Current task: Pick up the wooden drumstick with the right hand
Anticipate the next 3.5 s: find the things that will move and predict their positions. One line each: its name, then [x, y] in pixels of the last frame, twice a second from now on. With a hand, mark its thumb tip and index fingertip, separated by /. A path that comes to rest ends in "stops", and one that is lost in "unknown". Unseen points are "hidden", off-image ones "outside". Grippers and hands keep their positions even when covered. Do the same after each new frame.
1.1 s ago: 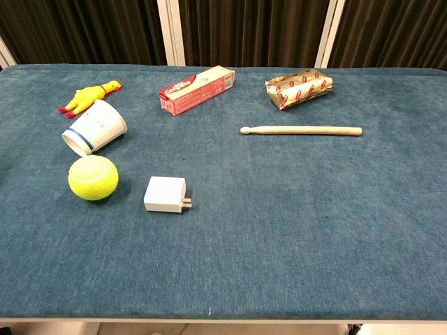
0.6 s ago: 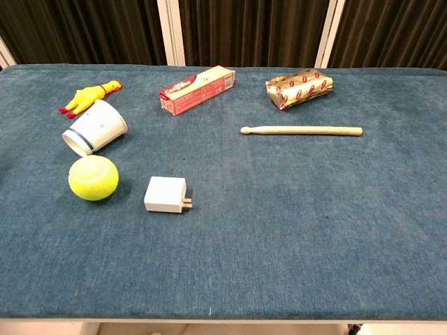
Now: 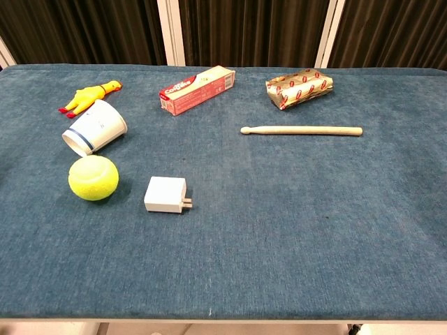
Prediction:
wooden drumstick: [302, 131] [302, 131] [302, 131] [302, 130] [302, 130] [298, 127] [294, 114] [275, 64]
right robot hand: outside [380, 127]/[366, 100] [330, 127]/[319, 109] [302, 129]/[295, 118] [295, 132]/[291, 124] [289, 129]/[285, 122] [284, 116]/[280, 108] [266, 65]/[263, 55]

